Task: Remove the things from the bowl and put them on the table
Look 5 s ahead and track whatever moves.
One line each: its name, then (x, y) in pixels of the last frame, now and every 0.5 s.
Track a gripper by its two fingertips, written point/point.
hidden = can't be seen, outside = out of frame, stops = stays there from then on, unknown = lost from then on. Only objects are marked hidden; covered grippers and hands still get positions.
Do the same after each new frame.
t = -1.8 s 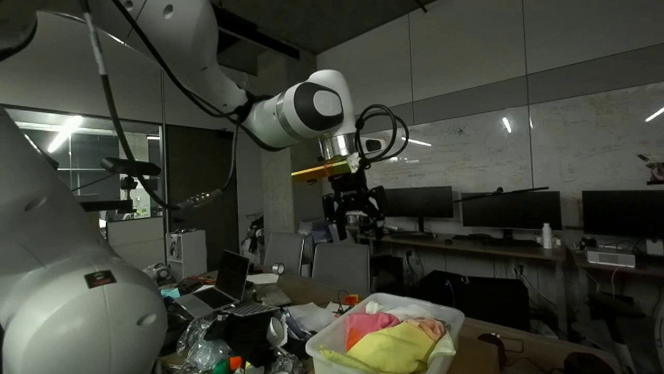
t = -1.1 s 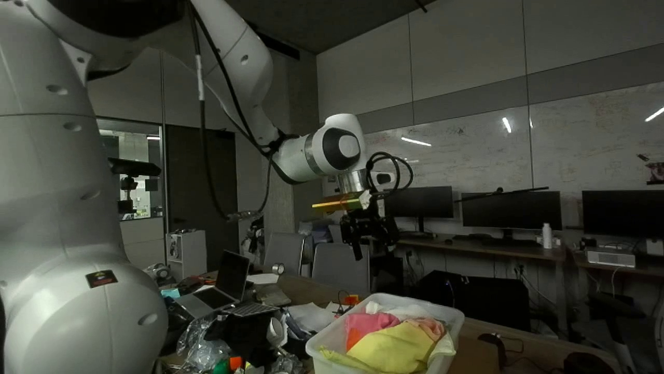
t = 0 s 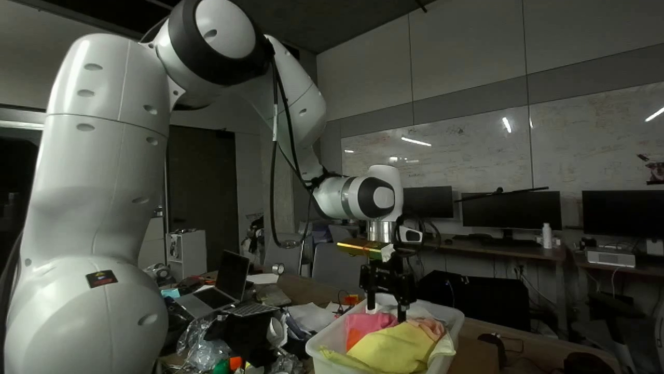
bright yellow cloth: (386, 350) (386, 350) (386, 351) (386, 351) (386, 350) (391, 319) (405, 244) (388, 221) (372, 198) (333, 201) (294, 255)
pink cloth: (369, 330) (369, 331) (369, 331) (370, 331) (370, 331) (374, 313) (384, 315) (373, 295) (361, 276) (328, 275) (284, 296)
peach cloth: (419, 335) (419, 335) (419, 335) (419, 335) (419, 335) (408, 319) (419, 277) (404, 260) (388, 242) (350, 239) (309, 273)
pale green cloth: (430, 353) (430, 353) (430, 353) (430, 353) (430, 353) (421, 354) (421, 346) (415, 347) (409, 349) stops
white cloth: (399, 317) (399, 317) (399, 317) (399, 317) (399, 317) (395, 314) (381, 323) (385, 323) (389, 322) stops
gripper: (402, 320)/(373, 309) (402, 336)/(374, 323) (407, 344)/(378, 330) (402, 347)/(384, 339) (395, 339)/(393, 339) (400, 290)/(399, 290) (398, 211)/(397, 211) (391, 165)/(390, 166) (376, 152)/(375, 153) (326, 173)/(325, 174) (299, 186)/(297, 187)

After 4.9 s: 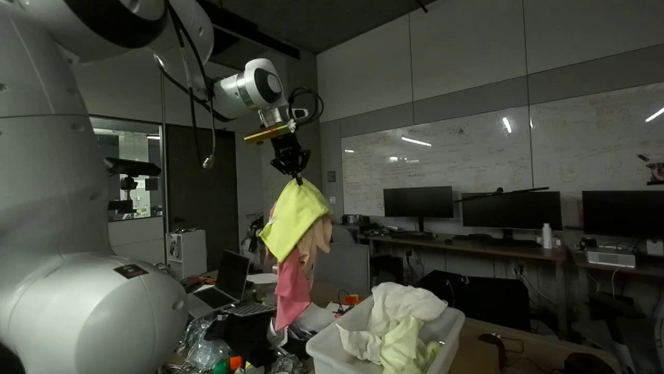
bright yellow cloth: (294, 216) (294, 332) hidden hidden hidden hidden hidden hidden hidden hidden hidden
pink cloth: (292, 284) (267, 333) (262, 372) stops
peach cloth: (311, 243) (303, 341) (302, 367) stops
gripper: (301, 184)/(300, 184) (310, 192)/(298, 197) (342, 196)/(317, 209) (389, 223)/(360, 233) (403, 257)/(373, 264) (411, 280)/(381, 286) (418, 299)/(387, 304) (419, 315)/(387, 319) (424, 326)/(392, 330) (420, 337)/(403, 338) (409, 334)/(407, 334)

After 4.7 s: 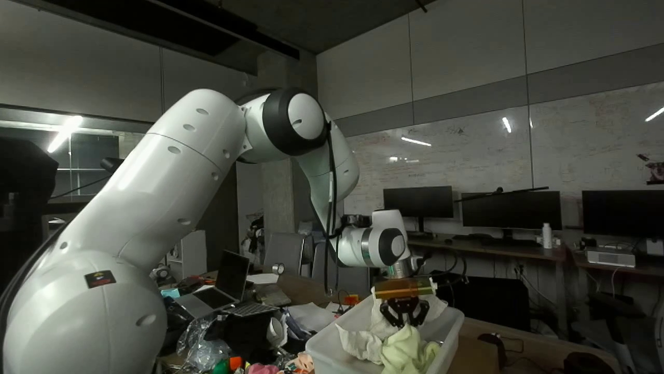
pale green cloth: (408, 353) (406, 339) (404, 304) (402, 263) (367, 246) (308, 250) (302, 335) hidden hidden hidden hidden
gripper: (414, 338)/(406, 338) (409, 317)/(407, 317) (416, 257)/(415, 258) (413, 207)/(412, 207) (369, 186)/(368, 187) (314, 205)/(313, 205) (318, 219)/(305, 221) (342, 219)/(316, 225) (371, 235)/(345, 242) (391, 242)/(365, 249) (399, 259)/(373, 264)

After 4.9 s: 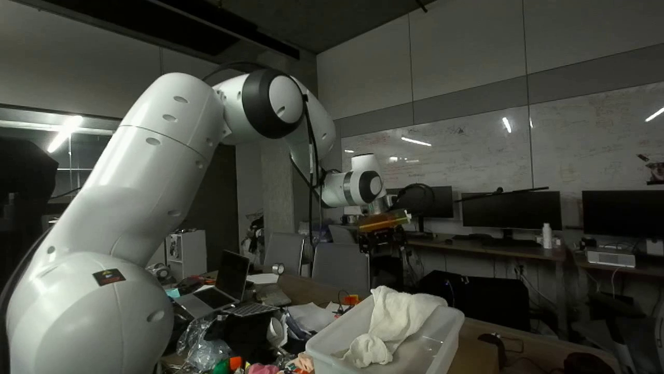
white cloth: (392, 324) (392, 324) (392, 324) (392, 324) (392, 325) (392, 325) (391, 326) (390, 328) (387, 329) (387, 297) (386, 264)
gripper: (399, 256)/(373, 261) (396, 270)/(371, 275) (398, 278)/(373, 282) (402, 286)/(376, 289) (403, 294)/(376, 296) (400, 295)/(374, 297) (398, 297)/(371, 299) (394, 303)/(374, 304) (386, 303)/(382, 304) (388, 288)/(385, 288) (387, 229)/(384, 230)

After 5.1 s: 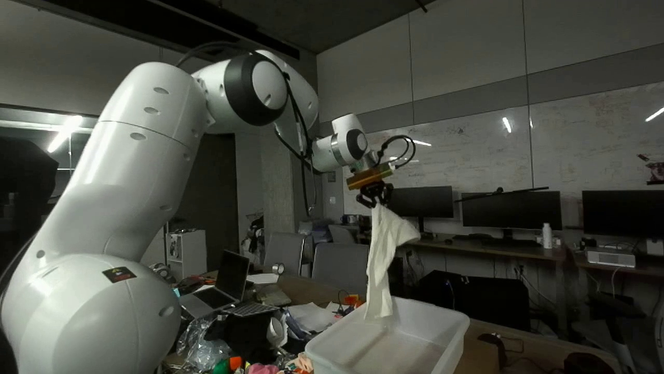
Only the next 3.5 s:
white cloth: (386, 256) (341, 250) (301, 256) (298, 318) hidden hidden hidden hidden
gripper: (385, 213)/(382, 214) (357, 180)/(354, 181) (311, 198)/(308, 198) (310, 209)/(296, 208) (343, 216)/(314, 220) (359, 230)/(326, 233) (375, 229)/(344, 232) (383, 226)/(354, 228)

